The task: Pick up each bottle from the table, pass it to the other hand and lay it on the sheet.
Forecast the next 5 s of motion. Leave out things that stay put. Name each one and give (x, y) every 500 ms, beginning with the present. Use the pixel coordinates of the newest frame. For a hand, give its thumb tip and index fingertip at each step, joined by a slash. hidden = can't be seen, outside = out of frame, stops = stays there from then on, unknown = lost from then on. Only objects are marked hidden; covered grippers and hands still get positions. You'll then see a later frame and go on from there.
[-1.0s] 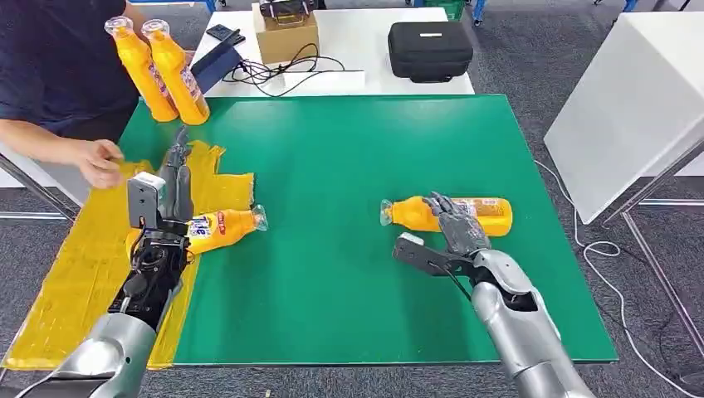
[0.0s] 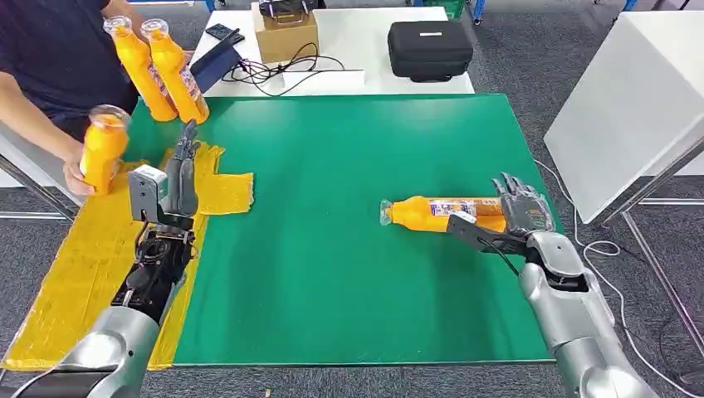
orange juice bottle: (449, 214) (449, 214) (450, 211) (447, 215) (444, 219) (443, 221) (440, 222) (436, 219) (425, 206) (383, 158) (341, 110)
orange juice bottle: (103, 151) (138, 108) (154, 99) stops
left robot hand: (187, 161)/(192, 122) (187, 161)/(193, 122) (198, 152)/(205, 111) (198, 148)/(206, 104) (195, 146)/(204, 101) (195, 146)/(205, 100) (198, 144)/(209, 98) (195, 144)/(206, 99) (199, 145)/(208, 101) (225, 149)/(223, 108) (251, 152)/(238, 115)
right robot hand: (503, 208)/(494, 179) (504, 218)/(499, 192) (499, 223)/(499, 195) (492, 221)/(491, 191) (485, 220)/(483, 189) (477, 223)/(476, 193) (467, 232)/(469, 206) (465, 231)/(466, 205) (455, 222)/(456, 196) (415, 185)/(419, 155) (376, 148)/(382, 113)
human hand on the left: (84, 176)/(92, 191) (141, 138)/(155, 155) (119, 113)/(129, 131) outside outside outside outside outside outside outside outside

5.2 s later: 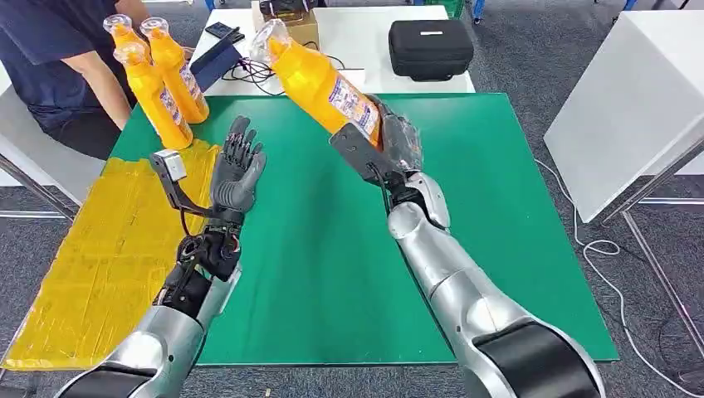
orange juice bottle: (324, 91) (298, 122) (274, 147) (250, 169) (236, 181) (235, 184) (223, 185) (202, 187) (181, 189) (179, 229) (182, 230)
left robot hand: (262, 154)/(244, 118) (285, 159)/(260, 127) (276, 164)/(255, 129) (260, 168)/(245, 130) (248, 171)/(237, 141) (249, 173)/(236, 149) (242, 177)/(230, 151) (225, 183)/(217, 154) (207, 189)/(205, 157) (205, 227)/(202, 198) (206, 226)/(211, 197)
right robot hand: (360, 133)/(367, 97) (334, 161)/(342, 126) (316, 180)/(319, 143) (299, 197)/(298, 156) (288, 207)/(283, 165) (284, 212)/(276, 170) (312, 193)/(305, 152) (361, 161)/(354, 121) (409, 128)/(404, 89) (406, 123)/(387, 87) (399, 121)/(380, 88)

